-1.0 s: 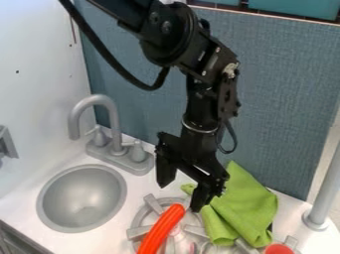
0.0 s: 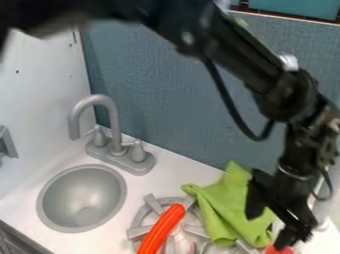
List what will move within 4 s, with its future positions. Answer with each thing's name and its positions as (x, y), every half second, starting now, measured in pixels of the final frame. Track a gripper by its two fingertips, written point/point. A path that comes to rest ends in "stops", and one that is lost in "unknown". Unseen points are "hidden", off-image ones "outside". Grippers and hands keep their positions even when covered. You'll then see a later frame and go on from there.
black robot gripper: (250, 218)/(278, 249) (255, 233)/(284, 252) (247, 233)/(274, 252) (243, 237)/(269, 252) (251, 248)/(271, 252) (260, 252)/(276, 252) (265, 250)/(279, 252) outside outside

